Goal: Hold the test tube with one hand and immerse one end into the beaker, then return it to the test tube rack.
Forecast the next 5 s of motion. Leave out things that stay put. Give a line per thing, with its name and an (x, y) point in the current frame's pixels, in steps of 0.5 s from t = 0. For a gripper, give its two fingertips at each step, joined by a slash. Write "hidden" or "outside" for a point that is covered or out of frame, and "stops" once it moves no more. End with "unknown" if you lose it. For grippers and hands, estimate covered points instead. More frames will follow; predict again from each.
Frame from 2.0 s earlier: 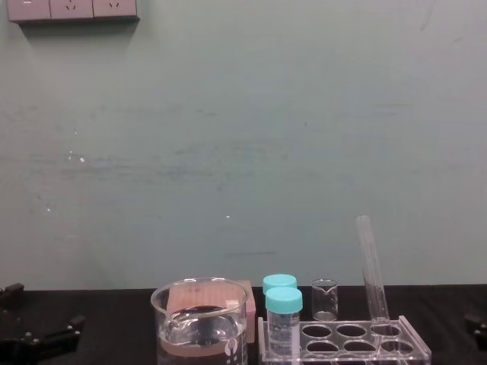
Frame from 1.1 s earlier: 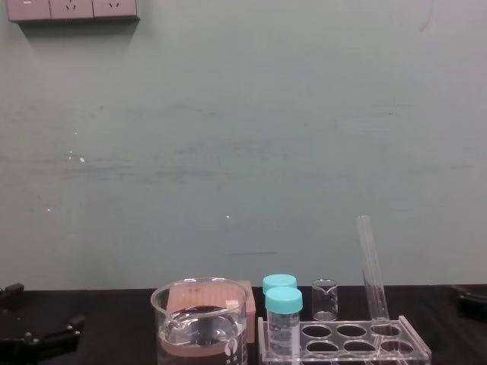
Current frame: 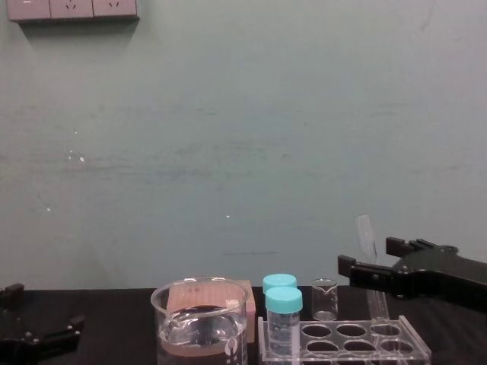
clear glass test tube: (377, 303) (377, 303) (377, 303) (377, 303) (376, 301) (375, 299) (376, 280) (389, 234) (395, 172) (408, 153) (408, 155)
right black gripper: (344, 265)/(393, 246) (333, 267)/(380, 249) (337, 269)/(381, 252) (340, 271)/(382, 255) (345, 268)/(376, 256) (351, 264)/(370, 257) (354, 242)/(371, 236) (370, 197)/(388, 192) (378, 136)/(398, 132) (390, 116)/(411, 111) (391, 118)/(411, 113)

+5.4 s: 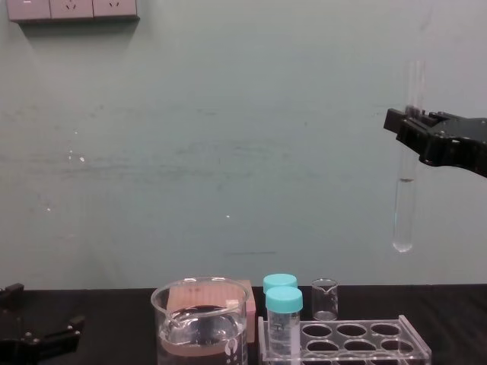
clear glass test tube: (409, 157) (409, 159) (409, 161) (401, 161) (383, 158) (364, 154) (264, 138) (201, 160) (196, 201) (199, 226) (200, 238)
right black gripper: (391, 120)/(412, 114) (391, 122)/(411, 116) (390, 125)/(411, 119) (382, 125)/(403, 119) (364, 124)/(384, 117) (345, 122)/(364, 116) (248, 102)/(267, 97) (182, 122)/(201, 116) (177, 164)/(196, 158) (180, 190)/(197, 184) (181, 203)/(197, 196)

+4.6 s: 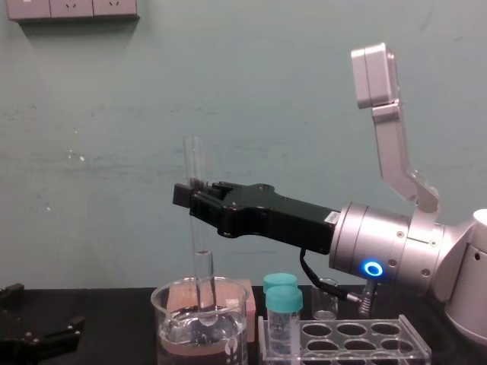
clear glass test tube: (200, 231) (200, 240) (201, 249) stops
right black gripper: (180, 195)/(197, 189) (181, 205)/(197, 198) (181, 214)/(198, 208) stops

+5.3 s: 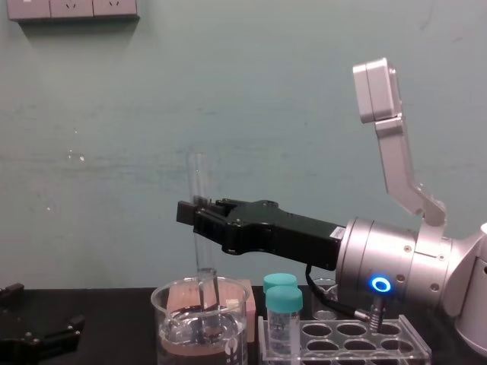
clear glass test tube: (204, 246) (206, 245) (205, 245) (203, 246) (209, 219) (218, 174) (227, 129) (319, 130) (394, 165) (401, 213) (392, 227)
right black gripper: (184, 212)/(201, 206) (186, 212)/(203, 206) (185, 211)/(202, 205) (184, 212)/(200, 206) (189, 185)/(206, 179) (199, 139)/(217, 133) (209, 92)/(228, 88) (301, 93)/(320, 88) (375, 128)/(395, 123) (382, 176)/(401, 171) (373, 191)/(391, 186)

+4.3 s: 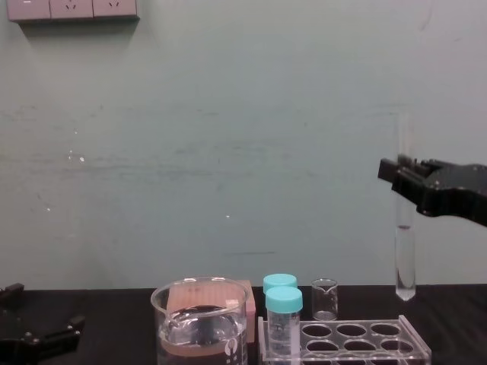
clear glass test tube: (405, 207) (396, 221) (386, 236) (378, 245) (377, 254) (379, 266) (378, 275) (378, 279) (384, 278) (384, 281) (385, 287)
right black gripper: (386, 170)/(405, 165) (377, 185)/(395, 180) (367, 200)/(385, 195) (359, 210)/(376, 204) (357, 219)/(374, 213) (359, 229)/(376, 224) (357, 238)/(374, 233) (357, 242)/(374, 236) (364, 242)/(381, 236) (364, 244)/(381, 238) (366, 250)/(383, 244)

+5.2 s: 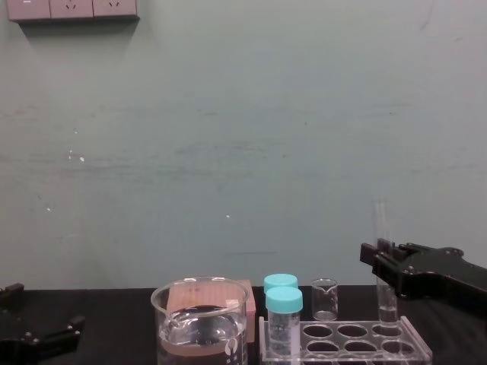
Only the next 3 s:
clear glass test tube: (387, 289) (385, 293) (383, 298) (390, 300) (399, 302) stops
right black gripper: (367, 253)/(384, 247) (364, 255)/(385, 247) (361, 256)/(386, 247) (368, 240)/(404, 229) (377, 220)/(426, 206) (450, 210)/(472, 196) outside

